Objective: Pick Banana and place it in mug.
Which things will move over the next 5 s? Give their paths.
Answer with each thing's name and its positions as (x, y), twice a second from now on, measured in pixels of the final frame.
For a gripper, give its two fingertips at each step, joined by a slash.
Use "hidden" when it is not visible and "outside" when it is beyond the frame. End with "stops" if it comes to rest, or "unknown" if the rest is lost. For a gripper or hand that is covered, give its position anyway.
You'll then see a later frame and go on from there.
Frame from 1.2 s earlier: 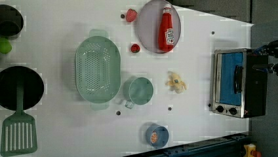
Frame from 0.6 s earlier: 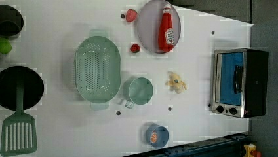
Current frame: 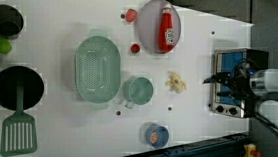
yellow peeled plush banana: (176, 82) (176, 82) (176, 81) (176, 79) (184, 78) (217, 75) (201, 83) (152, 95) (144, 88) (141, 88) (141, 91)
robot gripper: (203, 82)/(217, 94) (187, 77)/(201, 84) (174, 81)/(186, 86) (171, 80)/(179, 82) (180, 79)/(186, 81) (213, 76)/(219, 78) (197, 85)/(203, 87) (149, 97)/(156, 100) (144, 89)/(156, 97) (155, 87)/(170, 100) (184, 87)/(200, 102)

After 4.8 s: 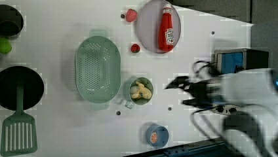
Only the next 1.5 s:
robot gripper: (165, 88)/(182, 102) (213, 85)/(227, 102) (252, 82)/(264, 102) (261, 79)/(273, 100)

